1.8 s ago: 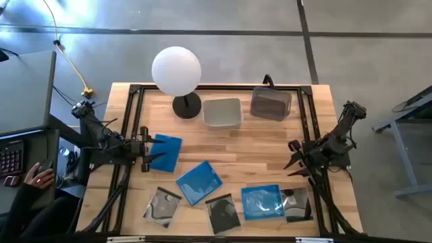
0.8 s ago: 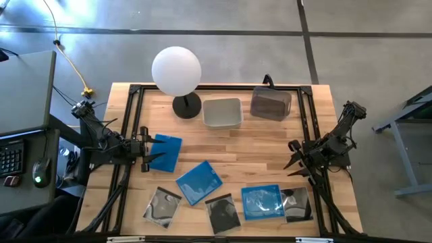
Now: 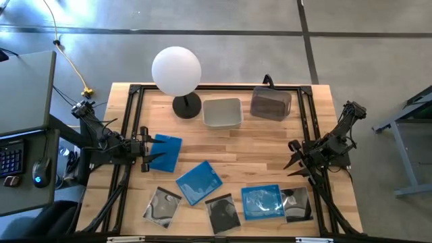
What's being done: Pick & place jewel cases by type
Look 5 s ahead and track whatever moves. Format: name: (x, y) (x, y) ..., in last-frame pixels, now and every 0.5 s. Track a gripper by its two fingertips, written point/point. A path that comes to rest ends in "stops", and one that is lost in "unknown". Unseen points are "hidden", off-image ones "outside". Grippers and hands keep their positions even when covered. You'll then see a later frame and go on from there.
robot's left gripper: (166, 144)/(167, 154) (166, 144)/(167, 154) (166, 144)/(167, 154) (166, 144)/(167, 154) (166, 144)/(167, 153) (165, 156)/(163, 166) (162, 157)/(158, 167) (162, 136)/(162, 145) (163, 131)/(166, 138) (156, 140)/(162, 142) (152, 143)/(158, 144)
robot's right gripper: (289, 176)/(285, 170) (289, 176)/(285, 170) (289, 176)/(285, 170) (289, 176)/(285, 170) (289, 176)/(285, 170) (289, 176)/(285, 170) (289, 176)/(285, 170) (290, 174)/(288, 168) (288, 161)/(288, 154) (274, 146)/(274, 139) (245, 149)/(244, 143)

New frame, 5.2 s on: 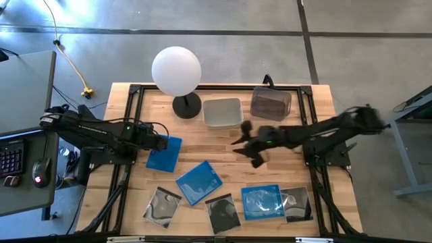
blue plastic disc case: (164, 153) (164, 153) (171, 154) (179, 155) (183, 155) (186, 156) (188, 156) (189, 155) (192, 155) (194, 154) (196, 152)
blue plastic disc case: (199, 183) (199, 183) (199, 183) (201, 185) (203, 186) (204, 188) (205, 189) (207, 189) (209, 189) stops
black CD jewel case: (223, 214) (223, 214) (223, 214) (224, 214) (225, 215) (228, 216) (229, 216) (230, 216) stops
robot's left gripper: (153, 143)/(158, 143) (153, 145)/(159, 145) (154, 147)/(160, 146) (175, 146)/(180, 146) (168, 147)/(174, 147) (177, 149)/(183, 149) (179, 149)/(184, 150) (180, 150)/(185, 150) stops
robot's right gripper: (232, 151)/(230, 146) (204, 156)/(200, 149) (203, 155)/(198, 148) (209, 151)/(204, 145) (202, 163)/(196, 157) (203, 157)/(198, 153) (206, 158)/(200, 156) (204, 153)/(202, 152) (204, 150)/(203, 149) (208, 147)/(207, 147) (210, 147)/(210, 147)

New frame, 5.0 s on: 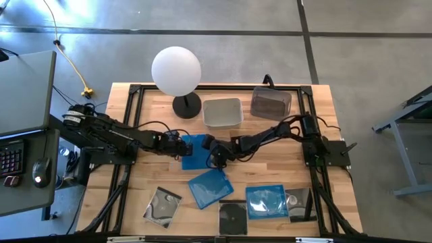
blue plastic disc case: (196, 152) (200, 150) (202, 150) (204, 148) (204, 149) (205, 149) (207, 149) (208, 149) (209, 148) (215, 146) (226, 142)
robot's left gripper: (183, 151)/(187, 151) (186, 151)/(190, 151) (183, 154)/(188, 154) (189, 153)/(194, 153) (190, 153)/(195, 153) (191, 152)/(195, 152) (196, 150)/(201, 150) (200, 153)/(205, 153) (202, 152)/(204, 152) (207, 151)/(208, 151) (220, 139)/(222, 140)
robot's right gripper: (210, 147)/(210, 147) (215, 138)/(215, 138) (222, 142)/(220, 139) (224, 144)/(222, 142) (226, 154)/(224, 151) (224, 152)/(219, 146) (223, 161)/(218, 157) (220, 164)/(215, 159) (221, 158)/(216, 154) (239, 144)/(236, 138) (262, 132)/(260, 124)

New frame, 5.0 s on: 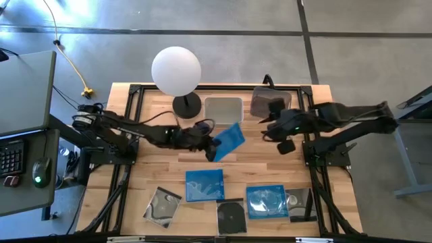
blue plastic disc case: (226, 142) (225, 113) (225, 103) (222, 102) (217, 106) stops
robot's left gripper: (220, 139)/(222, 140) (221, 110)/(221, 110) (217, 104)/(217, 105) (217, 100)/(217, 101) (213, 101)/(216, 105) (218, 94)/(222, 100) (225, 118)/(227, 125) (209, 173)/(209, 181) (207, 188)/(208, 195) (208, 195)/(208, 202) (208, 185)/(208, 192)
robot's right gripper: (262, 132)/(260, 124) (265, 130)/(264, 122) (265, 134)/(263, 126) (266, 137)/(263, 130) (265, 137)/(263, 130) (265, 138)/(263, 130) (262, 145)/(260, 137) (240, 162)/(237, 155) (224, 163)/(221, 157) (220, 163)/(216, 157) (221, 168)/(217, 162)

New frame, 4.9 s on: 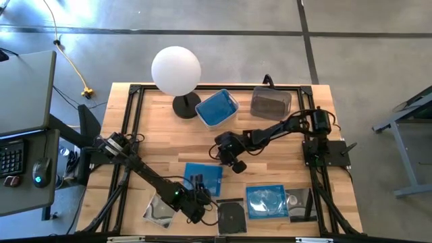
blue plastic disc case: (203, 179) (203, 181) (203, 181) (201, 178) (201, 177) (201, 178) (203, 176) (205, 175) (207, 176) (205, 178) (218, 158)
robot's left gripper: (208, 189)/(208, 197) (209, 183)/(209, 189) (206, 192)/(204, 199) (204, 186)/(202, 192) (202, 188)/(200, 195) (198, 184)/(196, 190) (203, 180)/(200, 186) (206, 177)/(205, 183) (208, 176)/(207, 181) (207, 179)/(207, 180) (214, 162)/(214, 162)
robot's right gripper: (220, 166)/(216, 160) (223, 171)/(219, 165) (223, 170)/(219, 165) (222, 172)/(218, 167) (222, 171)/(218, 165) (222, 173)/(218, 168) (225, 183)/(221, 178) (227, 183)/(222, 178) (227, 184)/(222, 179) (230, 174)/(226, 168) (251, 135)/(250, 128)

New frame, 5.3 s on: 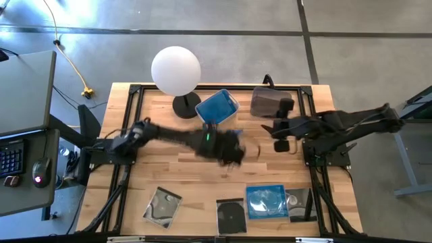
blue plastic disc case: (228, 143) (223, 106) (220, 103) (217, 109) stops
blue plastic disc case: (267, 202) (267, 202) (267, 202) (267, 202) (267, 202) (267, 202) (267, 202) (257, 183) (247, 163) stops
robot's left gripper: (222, 135)/(222, 135) (221, 102)/(221, 102) (218, 103)/(219, 104) (214, 97)/(216, 101) (223, 120)/(224, 125) (216, 131)/(217, 136) (212, 117)/(213, 123) (211, 118)/(213, 124) (217, 129)/(220, 134) (244, 146)/(245, 150) (245, 144)/(246, 149)
robot's right gripper: (262, 126)/(263, 118) (266, 135)/(266, 127) (264, 138)/(264, 131) (262, 141)/(262, 133) (263, 149)/(261, 141) (259, 174)/(255, 168) (269, 203)/(264, 197) (255, 178)/(251, 173) (250, 169)/(248, 163) (259, 184)/(256, 175) (259, 178)/(257, 170)

